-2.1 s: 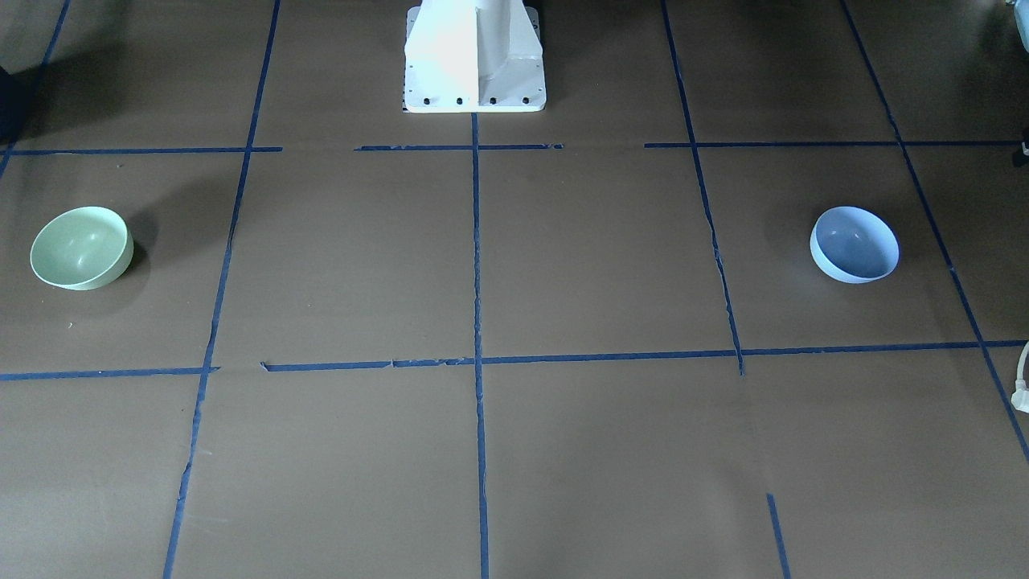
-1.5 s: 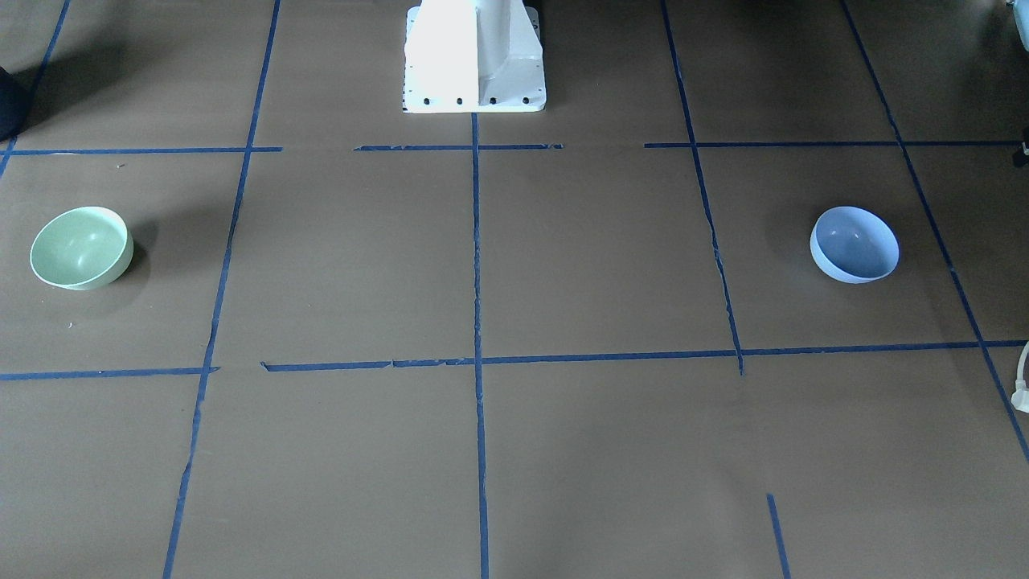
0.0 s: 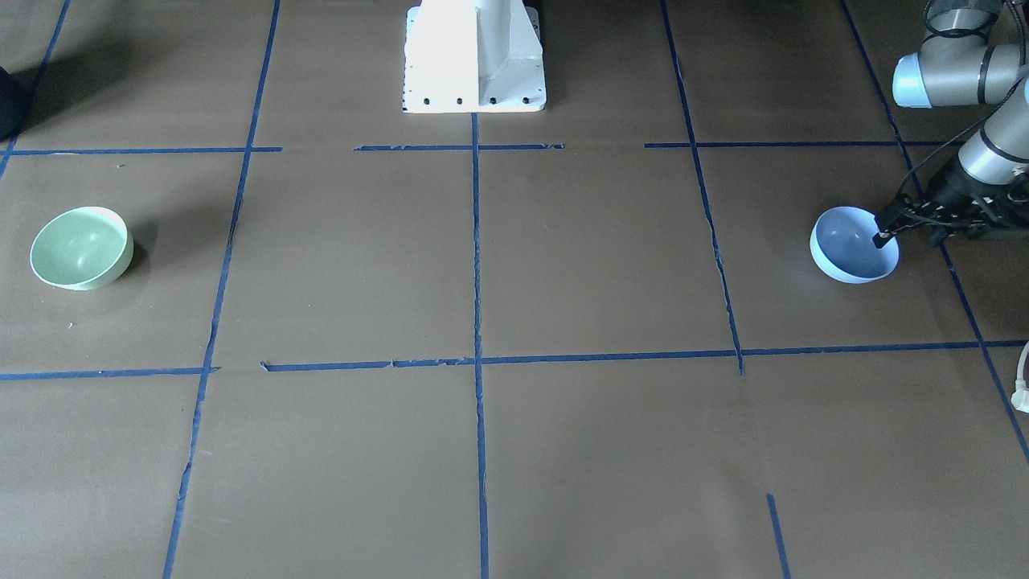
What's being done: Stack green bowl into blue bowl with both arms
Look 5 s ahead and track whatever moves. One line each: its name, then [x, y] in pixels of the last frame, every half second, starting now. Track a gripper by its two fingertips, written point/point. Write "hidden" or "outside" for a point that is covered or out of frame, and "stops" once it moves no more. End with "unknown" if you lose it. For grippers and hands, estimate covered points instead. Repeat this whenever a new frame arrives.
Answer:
blue bowl: [854, 244] [848, 244] [831, 243] [672, 248] [512, 252] [484, 254] [476, 256] stops
left gripper: outside outside outside outside outside outside outside outside outside [27, 230]/[5, 232] [47, 241]/[23, 242]
right gripper: [878, 244]/[900, 243] [874, 245]/[890, 244] [859, 246]/[868, 244] [702, 244]/[711, 244] [546, 243]/[554, 243] [564, 232]/[575, 231] [608, 220]/[621, 218] [646, 209]/[662, 206] outside outside outside

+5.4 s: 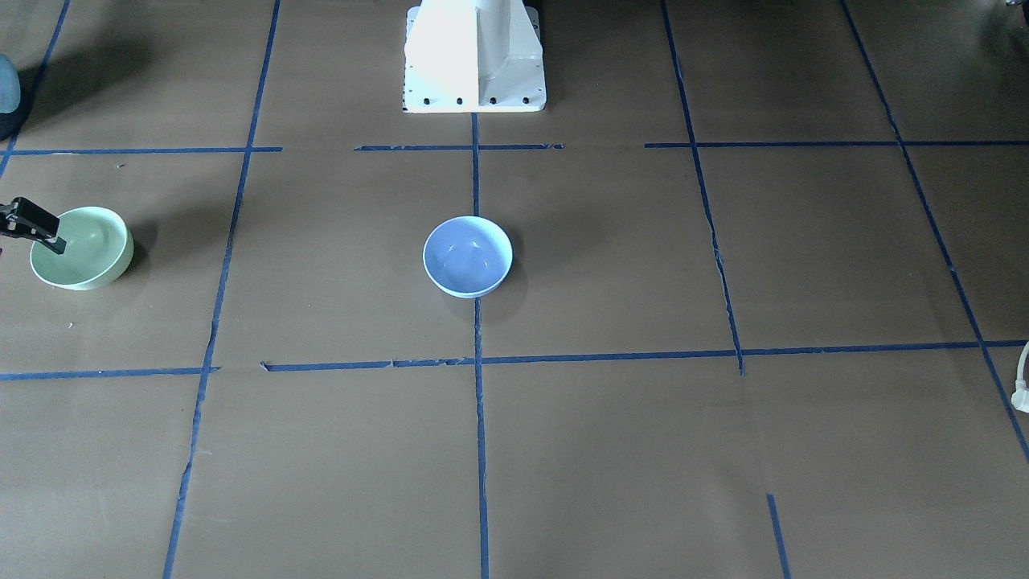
green bowl: [82, 248] [94, 244] [107, 241] [151, 238] [294, 236] [437, 234] [469, 239] [468, 247] stops
left gripper: [63, 249]/[35, 249] [70, 248]/[49, 248] [77, 246]/[62, 247] [117, 243]/[108, 244] [259, 235]/[250, 238] [401, 227]/[392, 231] [436, 231]/[423, 234] [439, 238]/[422, 240] [441, 243]/[421, 244] outside outside

